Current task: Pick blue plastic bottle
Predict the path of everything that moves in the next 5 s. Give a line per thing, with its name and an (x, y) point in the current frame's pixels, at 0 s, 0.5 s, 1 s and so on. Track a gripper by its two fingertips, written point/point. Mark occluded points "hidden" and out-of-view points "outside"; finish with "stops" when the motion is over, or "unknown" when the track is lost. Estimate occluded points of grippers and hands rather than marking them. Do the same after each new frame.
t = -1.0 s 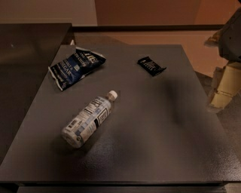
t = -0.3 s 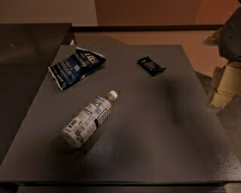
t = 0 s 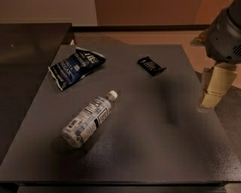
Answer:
plastic bottle with blue and white label: (89, 120) (89, 120) (89, 120) (89, 120) (89, 120) (89, 120) (89, 120) (89, 119) (88, 118) (92, 98) (95, 77)
robot gripper with tan fingers: (203, 111)/(192, 43) (181, 115)/(163, 47) (159, 121)/(131, 52) (143, 126)/(105, 62) (129, 128)/(84, 72) (123, 129)/(76, 83) (121, 130)/(74, 91) (113, 127)/(80, 101) (104, 119)/(86, 105) (109, 100)/(91, 85) (113, 81)/(96, 64)

